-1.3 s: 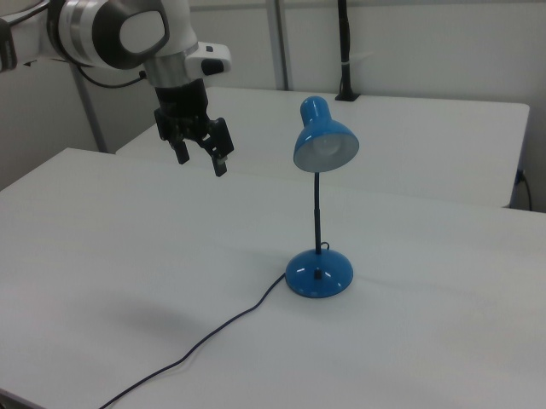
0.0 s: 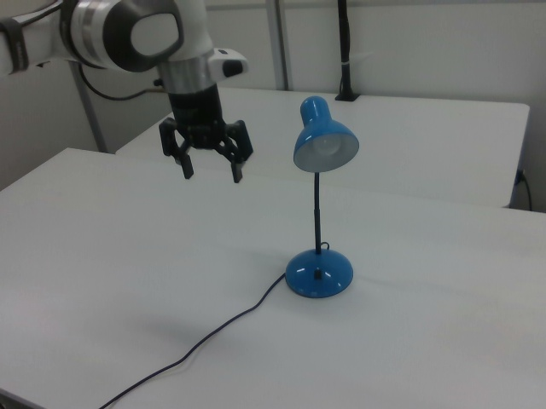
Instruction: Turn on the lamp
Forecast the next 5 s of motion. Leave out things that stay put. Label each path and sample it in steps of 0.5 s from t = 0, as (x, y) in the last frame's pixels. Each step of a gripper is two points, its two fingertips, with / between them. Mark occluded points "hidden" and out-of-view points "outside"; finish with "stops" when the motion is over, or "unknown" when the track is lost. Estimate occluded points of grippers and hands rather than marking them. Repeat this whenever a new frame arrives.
gripper: (239, 181)/(194, 178) (281, 219)/(236, 220) (290, 263)/(288, 263) (315, 275)/(314, 275) (318, 273)/(317, 273) (317, 268)/(317, 268) (318, 268)/(317, 268) (318, 269)/(317, 268) (318, 268)/(318, 268) (276, 278)/(276, 278) (245, 247)/(227, 240)

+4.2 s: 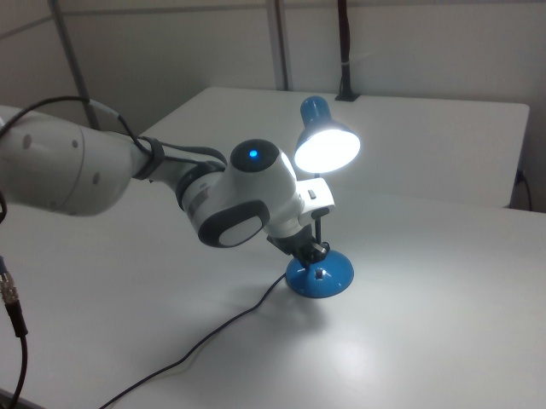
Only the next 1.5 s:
gripper: (308, 265)/(308, 265) (250, 277)/(246, 276) (247, 213)/(211, 204) (222, 167)/(182, 156)

